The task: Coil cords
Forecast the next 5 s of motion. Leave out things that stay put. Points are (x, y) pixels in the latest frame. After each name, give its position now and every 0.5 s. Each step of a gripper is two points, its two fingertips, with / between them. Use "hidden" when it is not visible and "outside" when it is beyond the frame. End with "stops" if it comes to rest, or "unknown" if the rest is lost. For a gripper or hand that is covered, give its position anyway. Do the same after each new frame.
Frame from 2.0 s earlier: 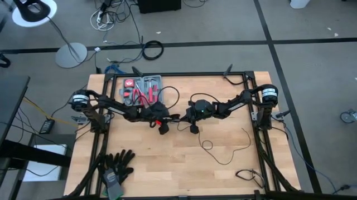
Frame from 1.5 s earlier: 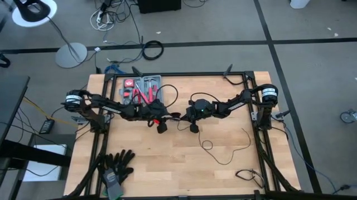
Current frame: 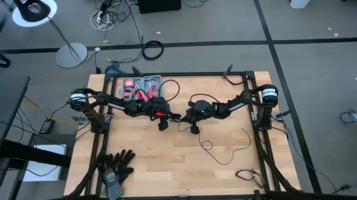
black cord spool: (176, 117) (175, 116) (175, 116) (174, 115) (174, 111) (175, 110) (175, 109) (176, 108) (175, 106) (173, 106) (172, 109)
thin black cord: (213, 142) (213, 142) (213, 142) (213, 141) (213, 140) (213, 140) (213, 140) (213, 140) (211, 138) (209, 137) (208, 134)
robot's left gripper: (174, 115)/(174, 117) (174, 116)/(175, 117) (174, 114)/(174, 114) (170, 113)/(170, 113) (171, 108)/(171, 109) (171, 108)/(171, 108) (172, 107)/(172, 107) (172, 106)/(172, 106) (172, 104)/(172, 104) (169, 105)/(169, 105) (170, 108)/(170, 108)
robot's right gripper: (180, 121)/(180, 121) (180, 121)/(180, 121) (180, 118)/(180, 117) (191, 120)/(191, 118) (193, 123)/(193, 122) (189, 122)/(190, 119) (190, 121)/(190, 120) (188, 122)/(188, 122) (175, 119)/(175, 119) (169, 115)/(169, 115) (174, 107)/(174, 106)

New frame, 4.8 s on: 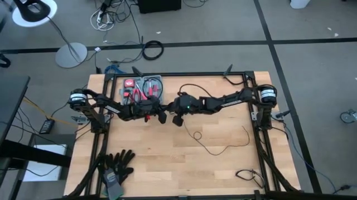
robot's right gripper: (170, 108)/(170, 108) (178, 109)/(179, 108) (195, 114)/(195, 112) (187, 118)/(188, 117) (188, 115)/(190, 112) (189, 118)/(191, 115) (187, 118)/(189, 116) (187, 117)/(189, 116) stops

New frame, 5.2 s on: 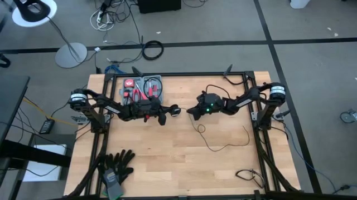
robot's right gripper: (187, 112)/(188, 111) (189, 113)/(190, 112) (189, 117)/(189, 117) (188, 108)/(189, 107) (186, 112)/(187, 112) (184, 106)/(184, 105) (184, 103)/(184, 103) (187, 109)/(188, 107) (188, 116)/(189, 114) (189, 117)/(190, 116) (185, 123)/(185, 123)

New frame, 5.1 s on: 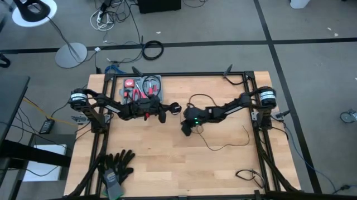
robot's right gripper: (181, 124)/(181, 124) (169, 116)/(169, 116) (172, 108)/(172, 108) (193, 107)/(193, 107) (197, 116)/(198, 116) (188, 117)/(189, 115) (182, 123)/(183, 119) (184, 122)/(184, 120) (185, 117)/(185, 117) (189, 117)/(189, 117) (173, 121)/(173, 121)

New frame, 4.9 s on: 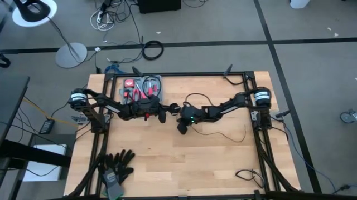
thin black cord: (209, 129) (204, 128) stops
robot's right gripper: (177, 122)/(177, 122) (167, 118)/(167, 118) (166, 120)/(167, 120) (176, 110)/(176, 109) (195, 106)/(195, 106) (197, 110)/(197, 110) (198, 110)/(198, 110) (193, 115)/(193, 114) (189, 117)/(189, 116) (186, 121)/(187, 116) (180, 125)/(181, 120)

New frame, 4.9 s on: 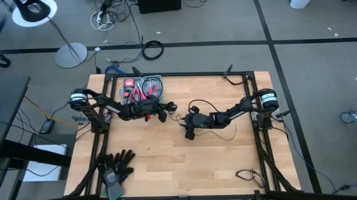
thin black cord: (202, 128) (202, 127) (201, 125) (200, 124) (199, 122) (201, 120) (202, 120) stops
robot's right gripper: (180, 125)/(181, 120) (178, 124)/(179, 119) (176, 123)/(176, 123) (169, 115)/(169, 115) (176, 102)/(176, 102) (188, 105)/(188, 105) (186, 114)/(186, 114) (191, 108)/(191, 108) (193, 106)/(194, 105) stops

